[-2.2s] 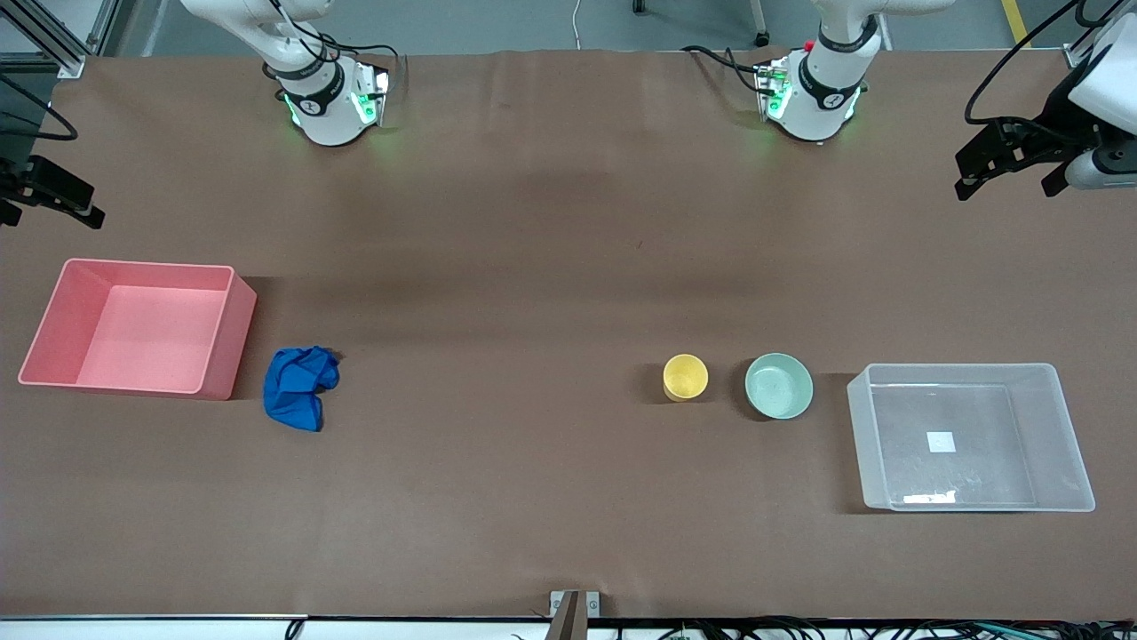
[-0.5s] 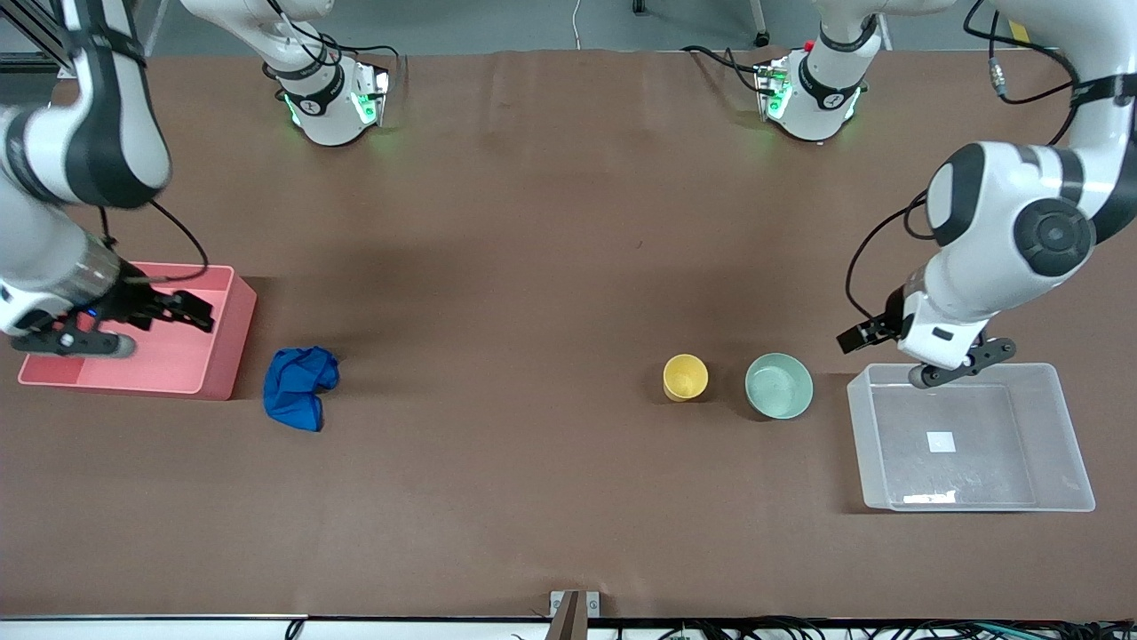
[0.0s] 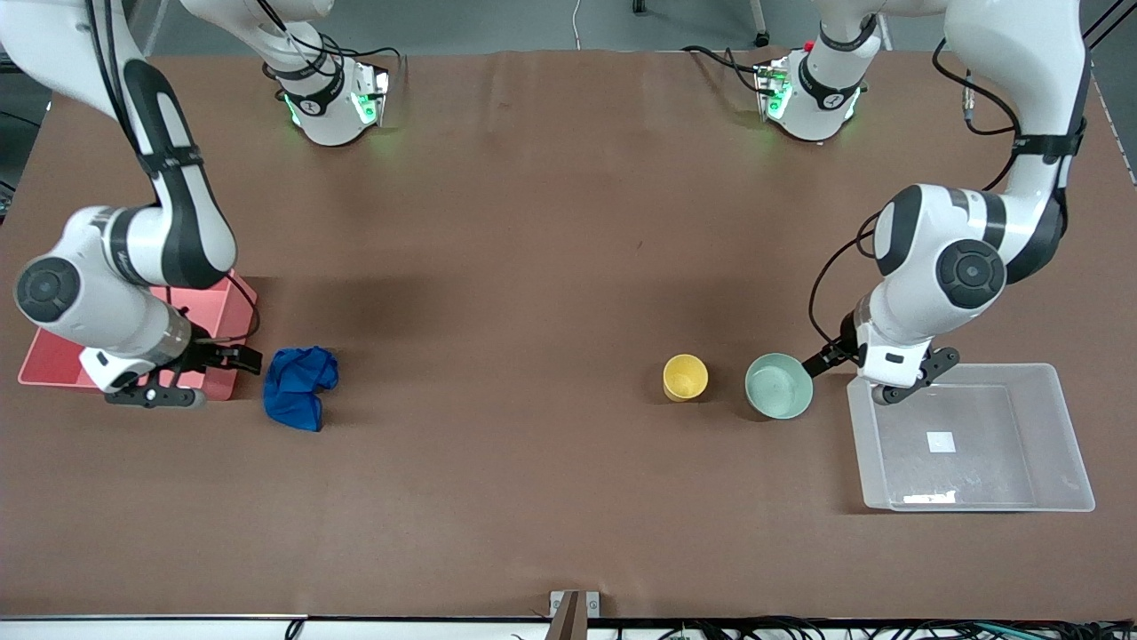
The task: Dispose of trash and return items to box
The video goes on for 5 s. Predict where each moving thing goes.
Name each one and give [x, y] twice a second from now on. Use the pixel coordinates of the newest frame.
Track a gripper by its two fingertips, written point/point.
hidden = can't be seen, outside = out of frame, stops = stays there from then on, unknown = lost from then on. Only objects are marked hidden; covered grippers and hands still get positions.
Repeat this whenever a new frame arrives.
blue crumpled cloth: [300, 386] [300, 386] [300, 386] [300, 386] [274, 382] [185, 344] [136, 321] [144, 328] [156, 337] [168, 346] [176, 352]
pale green bowl: [778, 386] [778, 386] [778, 386] [778, 388] [809, 386] [920, 402] [958, 410] [930, 411] [922, 412] [915, 413] [910, 414]
robot's left gripper: [812, 367]/[854, 340] [799, 376]/[835, 350] [786, 383]/[811, 364] [795, 376]/[797, 374] [834, 371]/[836, 370] [965, 396]/[967, 396] [1000, 406]/[1002, 406] [942, 406]/[944, 406] [928, 412]/[946, 408] [919, 420]/[971, 408] [800, 384]/[850, 363]
robot's right gripper: [204, 366]/[254, 368] [236, 383]/[280, 383] [258, 388]/[297, 387] [283, 388]/[289, 388] [256, 380]/[259, 380] [158, 334]/[162, 335] [97, 313]/[101, 313] [128, 328]/[132, 328] [113, 342]/[140, 343] [38, 347]/[97, 346] [31, 296]/[98, 296]

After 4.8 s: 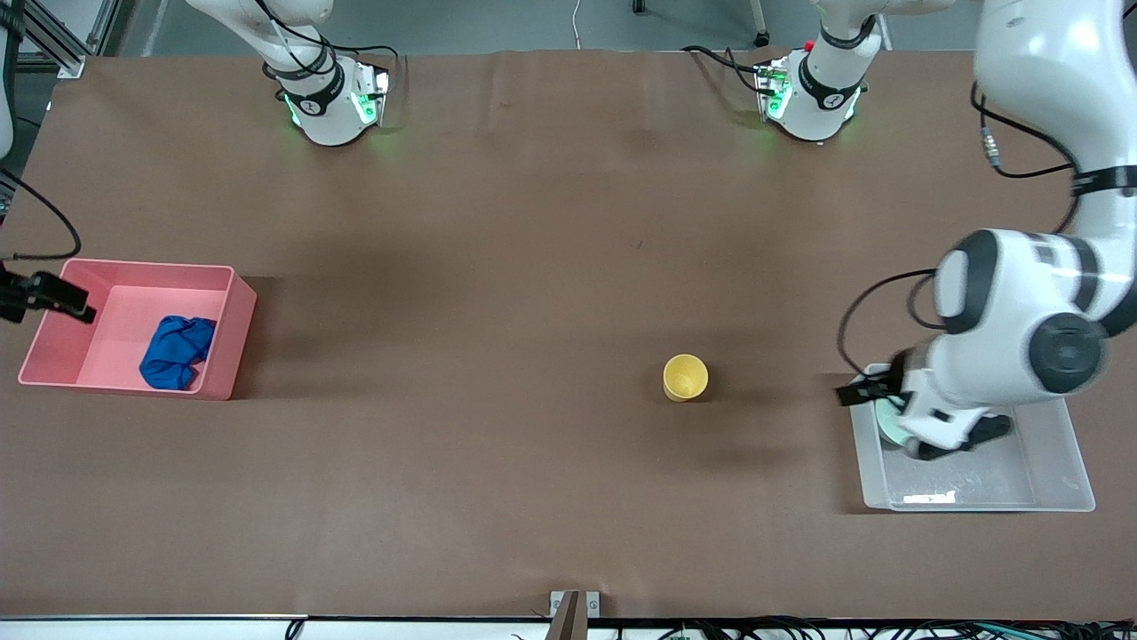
yellow cup: [684, 377] [684, 377] [684, 377] [692, 381] [711, 391] [806, 403] [905, 413] [934, 417] [923, 420] [912, 415] [915, 414]
robot's left gripper: [847, 394]/[899, 376] [740, 387]/[781, 357] [692, 388]/[721, 359] [693, 381]/[706, 368] [713, 381]/[714, 380] [816, 393]/[818, 392] [936, 406]/[938, 406] [968, 421]/[971, 420] [936, 415]/[938, 415] [924, 418]/[947, 412] [960, 430]/[1016, 417]
robot's right gripper: [24, 318]/[90, 318] [43, 256]/[112, 255] [51, 233]/[122, 229] [35, 231]/[110, 228] [28, 229]/[104, 227] [29, 230]/[106, 228] [33, 240]/[110, 238] stops

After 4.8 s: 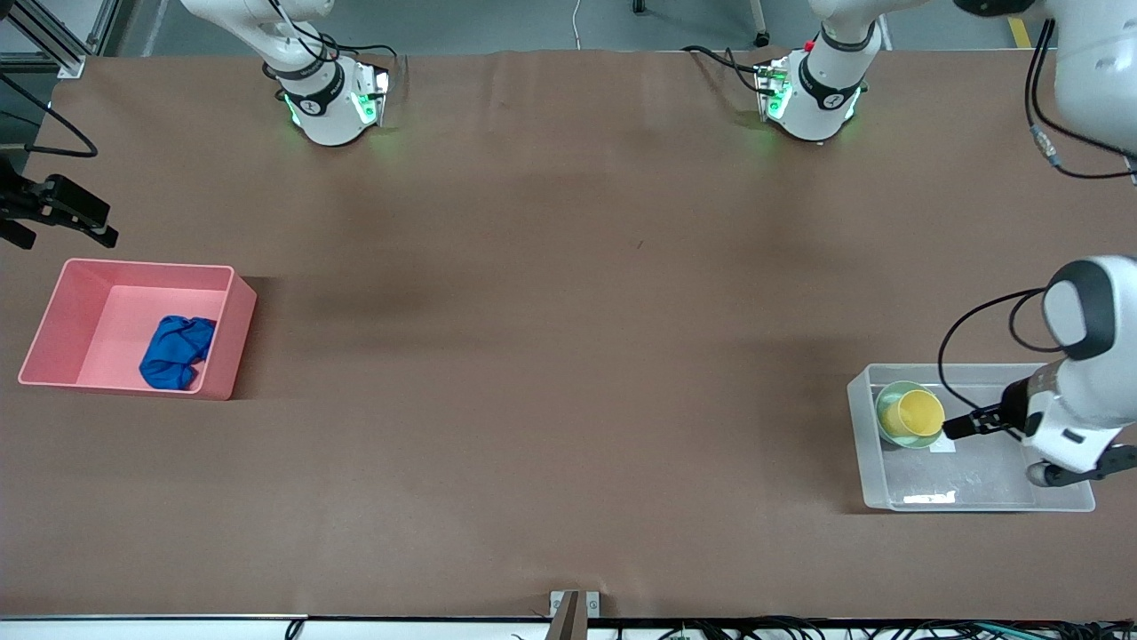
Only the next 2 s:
robot's left gripper: [946, 432]/[995, 418] [977, 404]/[1043, 397] [992, 307]/[1073, 304] [979, 206]/[1062, 207] [950, 182]/[1031, 185]

